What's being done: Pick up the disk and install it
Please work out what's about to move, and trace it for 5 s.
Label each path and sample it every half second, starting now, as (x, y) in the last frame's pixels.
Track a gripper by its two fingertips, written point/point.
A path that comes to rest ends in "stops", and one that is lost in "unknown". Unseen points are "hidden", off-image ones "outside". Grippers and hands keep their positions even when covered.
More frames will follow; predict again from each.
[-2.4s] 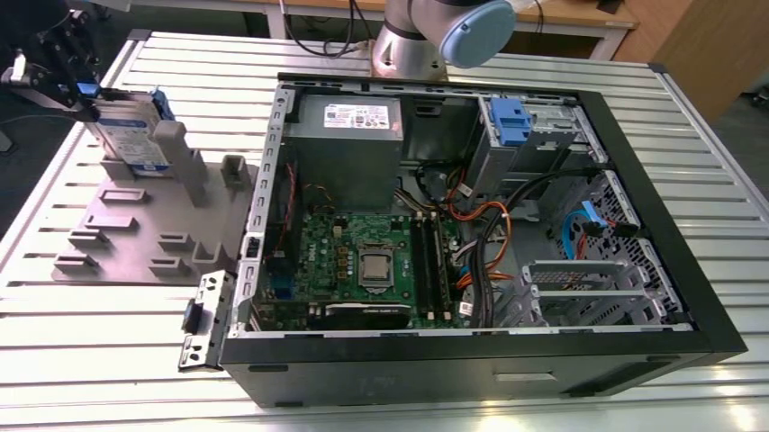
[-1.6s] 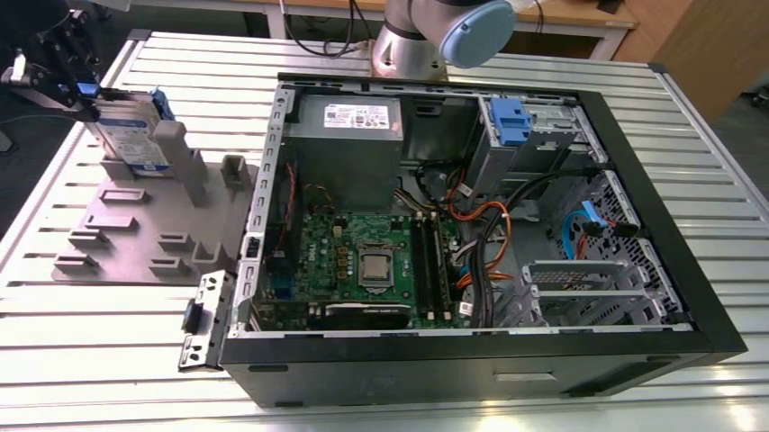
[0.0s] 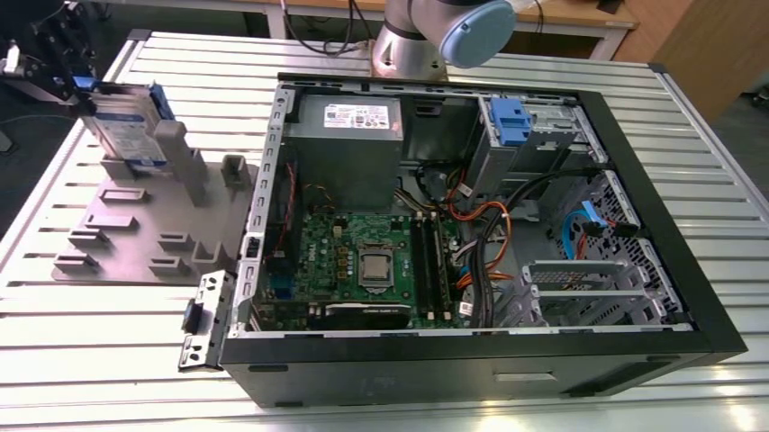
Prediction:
hard disk in blue caddy: (132, 126) (130, 123) (127, 119) (125, 115) (123, 112) (122, 109) (120, 105) (118, 102) stops
gripper: (96, 97)/(87, 112) (94, 93)/(84, 108) (91, 88)/(82, 103) (88, 83)/(79, 98) (85, 79)/(75, 93) (83, 74)/(73, 89) (80, 70)/(70, 84) (79, 67)/(68, 81) stops

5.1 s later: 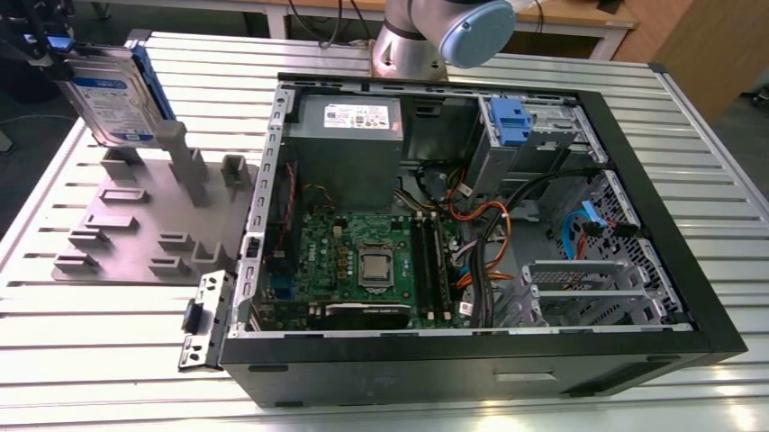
hard disk in blue caddy: (115, 98) (114, 98) (114, 97) (114, 97) (114, 97) (114, 96) (113, 93) (111, 91) (110, 88) (109, 85) (107, 81)
gripper: (76, 62)/(65, 76) (75, 61)/(64, 76) (74, 60)/(64, 75) (74, 60)/(63, 75) (74, 60)/(63, 75) (73, 61)/(61, 75) (72, 59)/(60, 73) (69, 54)/(57, 69) (66, 50)/(55, 64) (64, 46)/(52, 60) (62, 43)/(50, 57)

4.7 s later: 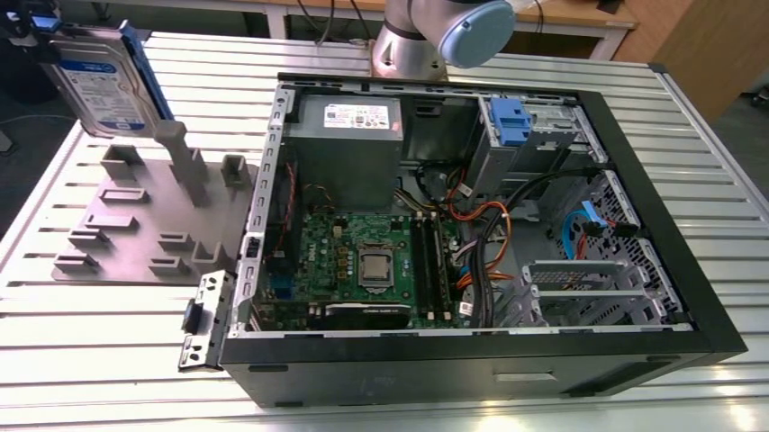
hard disk in blue caddy: (108, 84) (106, 80) (103, 76) (102, 72) (101, 70) (100, 68) stops
gripper: (63, 45)/(51, 59) (61, 41)/(49, 55) (58, 36)/(46, 50) (55, 31)/(42, 45) (54, 29)/(41, 43) (53, 28)/(40, 42) (52, 26)/(39, 40) stops

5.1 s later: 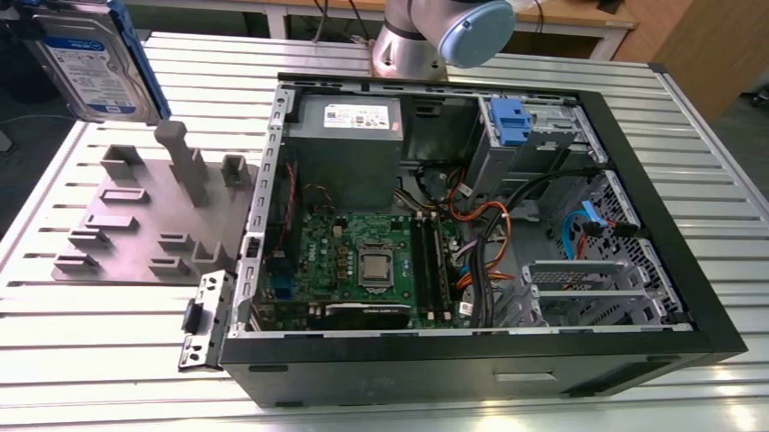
hard disk in blue caddy: (99, 64) (99, 64) (98, 63) (97, 61) (96, 58) (95, 56) (93, 54) (92, 52) (91, 50) stops
gripper: (50, 22)/(36, 36) (49, 21)/(36, 35) (49, 20)/(35, 34) (48, 18)/(34, 32) (46, 16)/(33, 30) (44, 13)/(31, 27) (43, 10)/(29, 24) (41, 7)/(27, 21) (39, 4)/(25, 18) (38, 1)/(23, 15) outside/(21, 13)

